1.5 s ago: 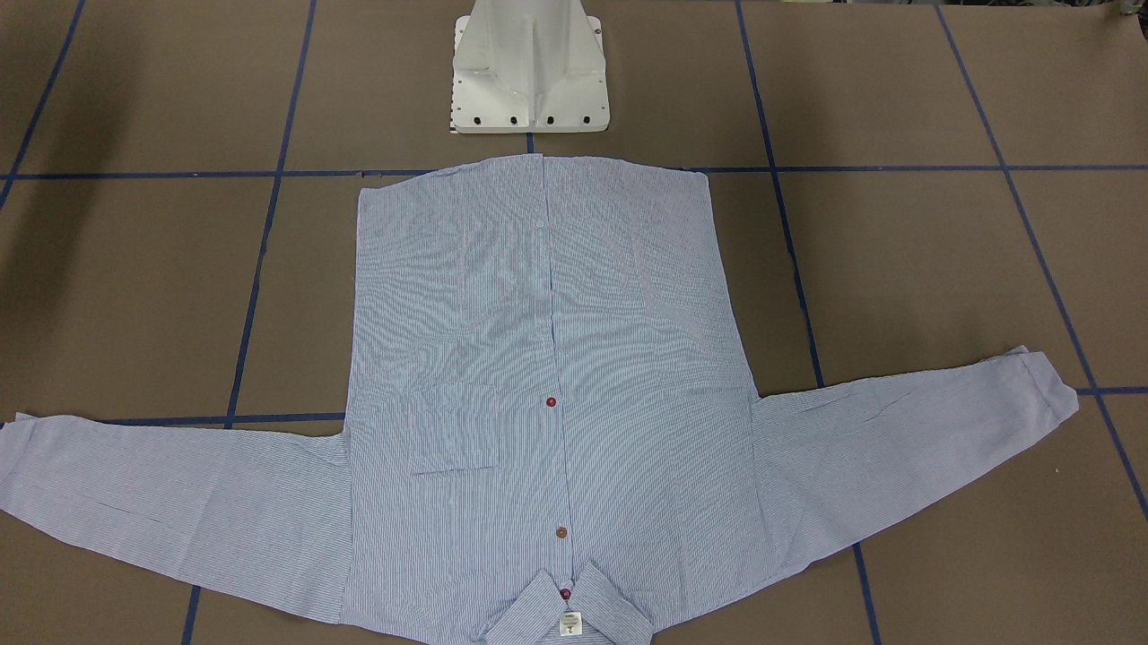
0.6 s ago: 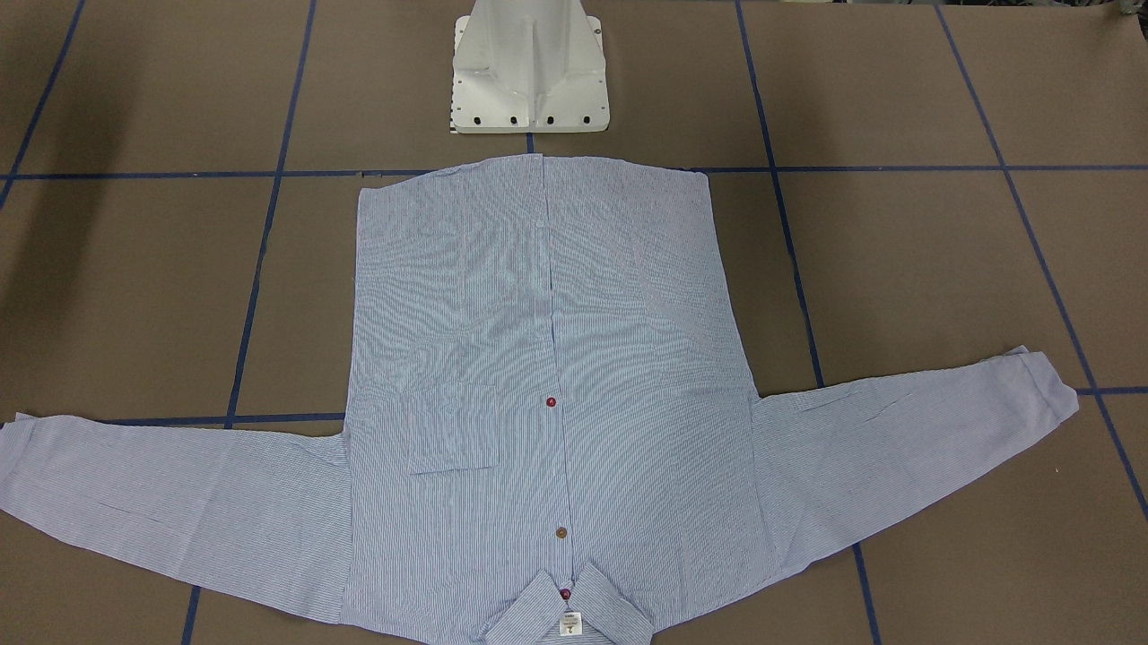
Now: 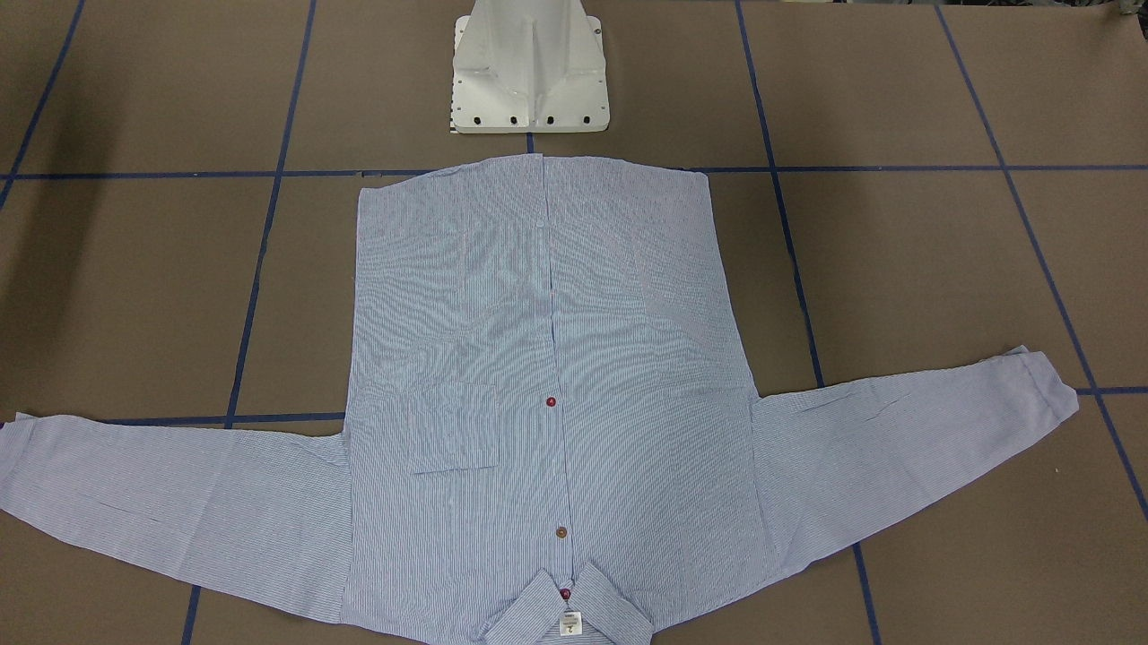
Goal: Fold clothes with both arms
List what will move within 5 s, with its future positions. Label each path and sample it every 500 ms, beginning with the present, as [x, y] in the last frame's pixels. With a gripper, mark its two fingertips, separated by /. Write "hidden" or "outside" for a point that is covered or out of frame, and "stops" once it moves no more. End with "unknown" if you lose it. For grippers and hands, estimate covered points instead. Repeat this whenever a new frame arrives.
light blue striped shirt: [535, 426] [535, 426] [535, 426] [535, 426] [535, 426] [535, 426] [535, 426] [535, 426] [539, 426] [557, 423] [575, 421]
robot's right gripper: outside outside outside outside [20, 415]/outside [28, 417]/outside [35, 424]/outside [35, 428]/[6, 430] [24, 431]/[23, 431] [59, 458]/[58, 458] [233, 496]/[232, 496]

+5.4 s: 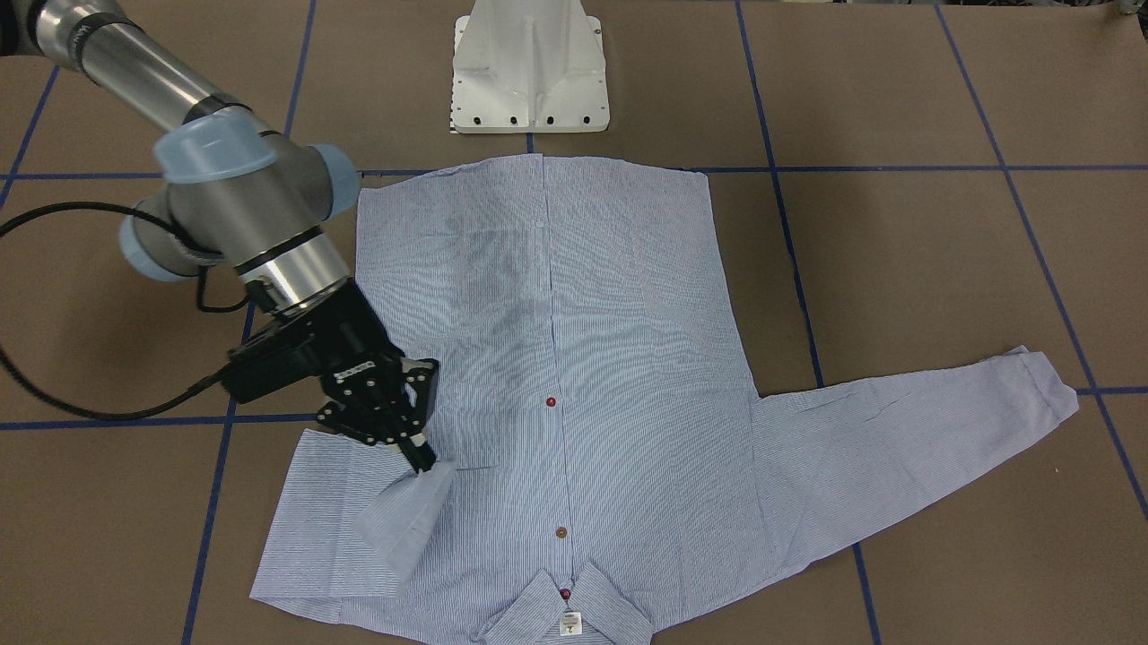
robot's left gripper: outside outside outside outside outside outside outside outside/[1122, 293] [1112, 336]/[1051, 320] [1051, 357]/[1007, 348] [1028, 362]/[985, 352]
robot's right gripper: [422, 469]/[421, 469] [576, 422]/[575, 422] [632, 404]/[631, 404] [659, 396]/[656, 396] [674, 406]/[608, 397] [499, 462]/[413, 456] [153, 428]/[53, 446] [24, 378]/outside [15, 364]/outside stops

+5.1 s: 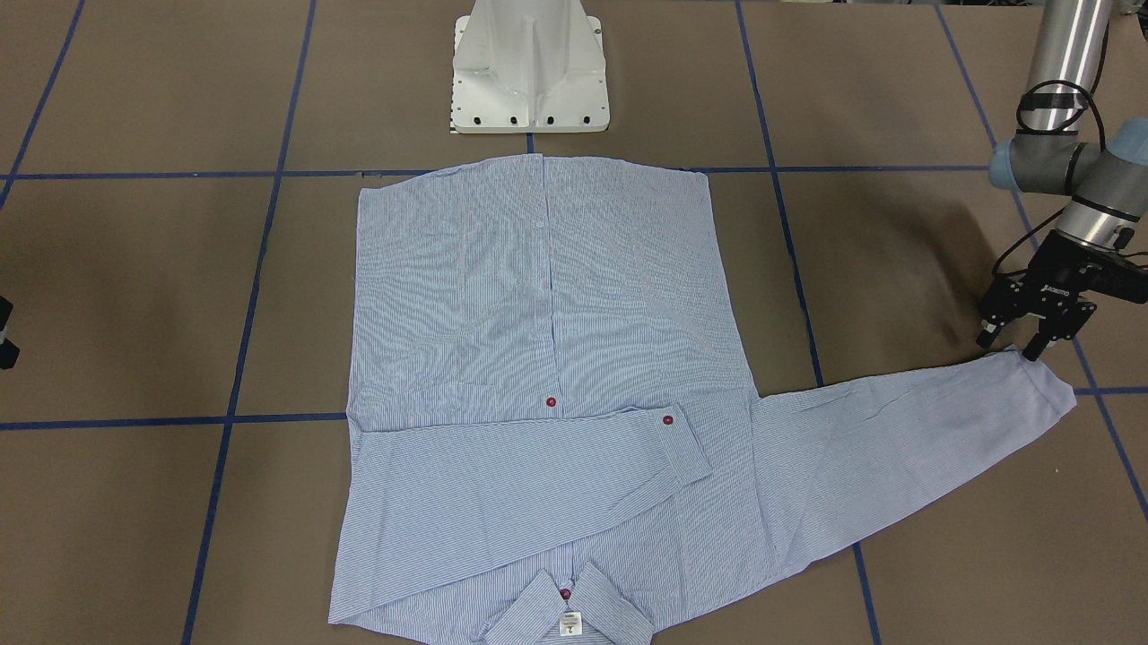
robot's left gripper: [1025, 359]/[981, 347] [1048, 348]/[1004, 334] [1066, 360]/[1022, 348] [1069, 367]/[1026, 357] [1074, 369]/[1031, 360] [1074, 372]/[1031, 362] [1065, 370]/[1022, 361] [1057, 370]/[1014, 360] [1051, 372]/[1014, 363] [1045, 371]/[1008, 362] [1039, 371]/[1010, 364]

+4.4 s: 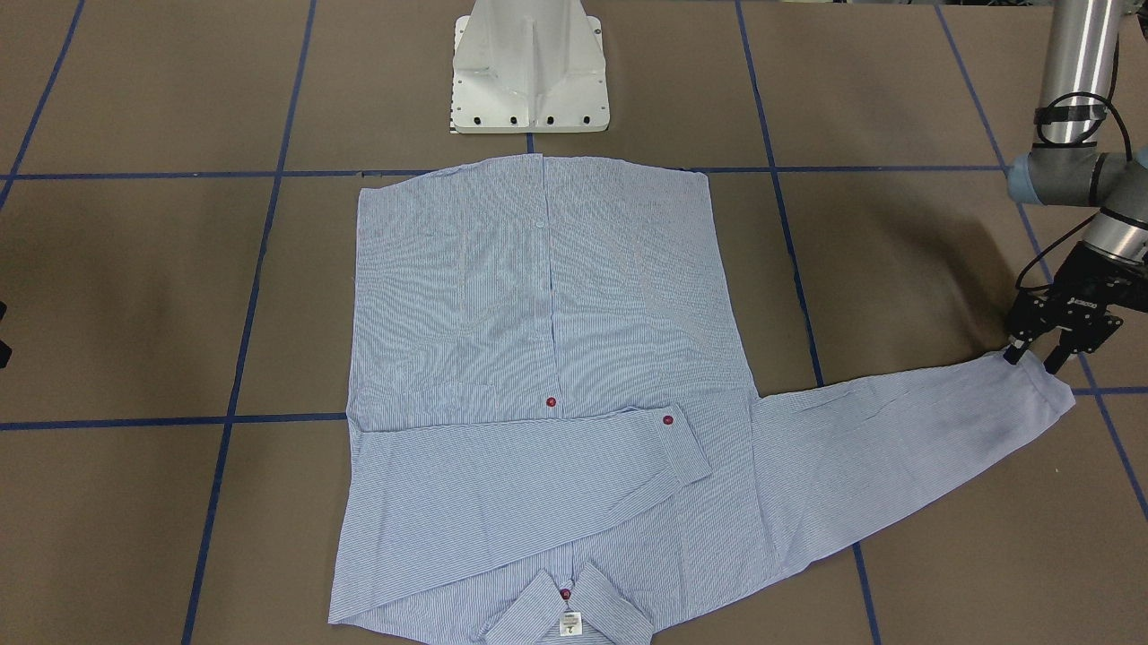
light blue striped shirt: [605, 414] [605, 414] [605, 414] [603, 414] [601, 414] [599, 414] [583, 411] [567, 407] [554, 405] stops
robot's left gripper: [1046, 371]/[1009, 362] [1040, 371]/[1009, 364] [1028, 370]/[1018, 367] [1014, 366]/[1014, 366] [998, 365]/[998, 365] [940, 385]/[939, 385] [723, 402]/[723, 402] [544, 363]/[543, 363] [498, 354]/[495, 353] [472, 336]/[429, 321] [549, 289]/[478, 260]
robot's right gripper: [6, 362]/outside [6, 362]/outside [6, 360]/outside [6, 360]/outside [7, 360]/outside [6, 360]/outside [7, 360]/outside [8, 360]/outside [8, 360]/outside [10, 358]/outside [94, 303]/outside

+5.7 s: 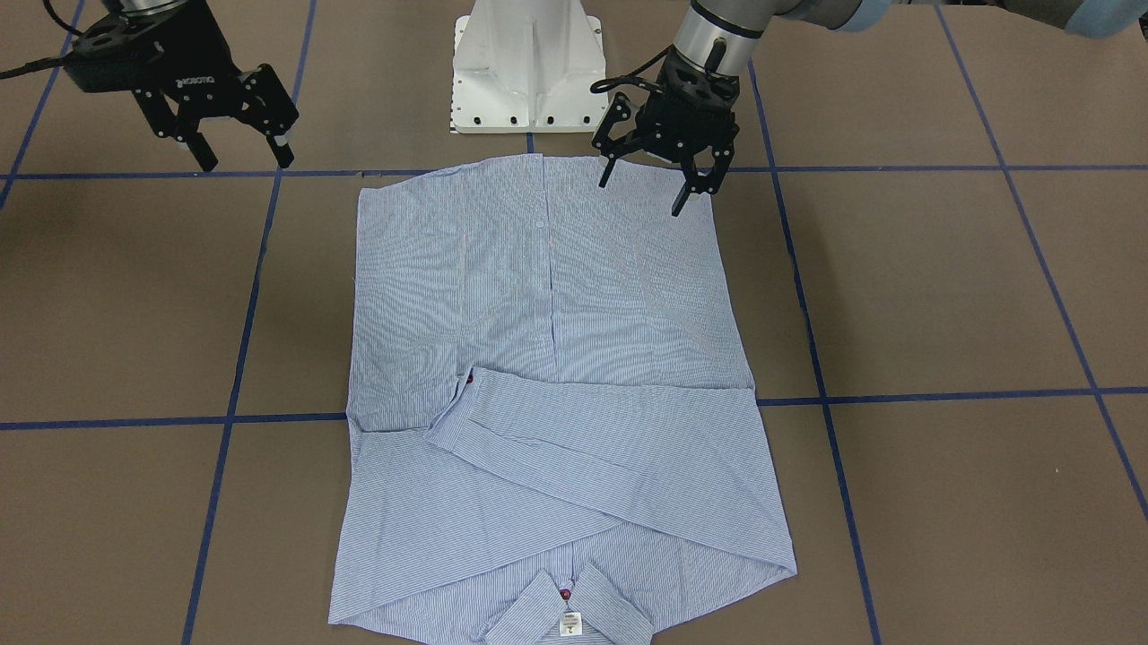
robot's left gripper: [669, 214]/[604, 188] [687, 182]/[630, 166] [705, 169]/[653, 160] [707, 174]/[661, 168] [702, 177]/[668, 173] [705, 181]/[671, 177] [709, 185]/[674, 182] [706, 186]/[675, 183] [688, 186]/[687, 186] stops
robot's right gripper: [286, 170]/[215, 173] [321, 140]/[256, 139] [329, 137]/[265, 136] [330, 137]/[265, 137] [329, 138]/[265, 137] [329, 138]/[265, 137] [329, 138]/[265, 137] [329, 137]/[265, 137] [330, 137]/[266, 137] [340, 143]/[279, 146] [325, 171]/[272, 175]

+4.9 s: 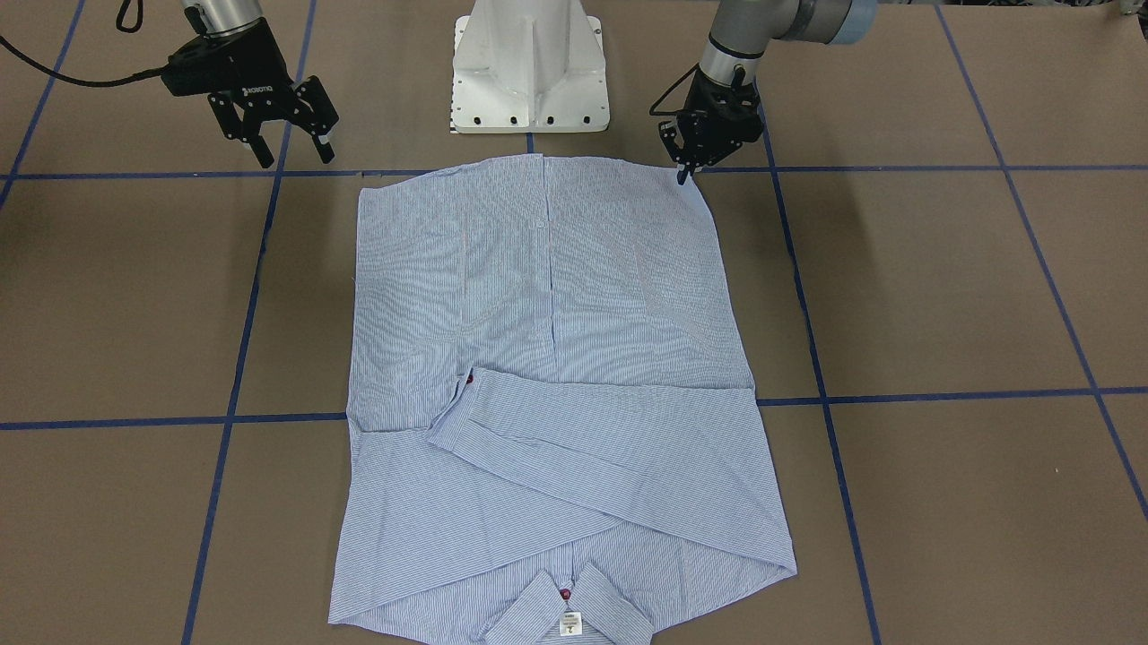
light blue striped shirt: [554, 405] [554, 405] [554, 405] [554, 405] [554, 405] [554, 405] [553, 381] [550, 328] [547, 276] [551, 314] [554, 355]
robot's left gripper: [682, 184]/[681, 184] [677, 179]/[676, 179] [678, 181]/[677, 181] [679, 183]/[678, 182] [680, 180]/[679, 180] [681, 179]/[680, 179] [681, 179]/[680, 179] [676, 160]/[675, 160] [712, 46]/[711, 46] [711, 100]/[710, 100] [725, 228]/[723, 228]
robot's right gripper: [330, 162]/[273, 167] [328, 185]/[284, 185] [364, 198]/[325, 197] [382, 200]/[346, 199] [382, 200]/[352, 200] [383, 199]/[355, 198] [373, 200]/[371, 200] [368, 180]/[366, 180] [323, 75]/[322, 75] [317, 97]/[316, 97] [309, 234]/[307, 234]

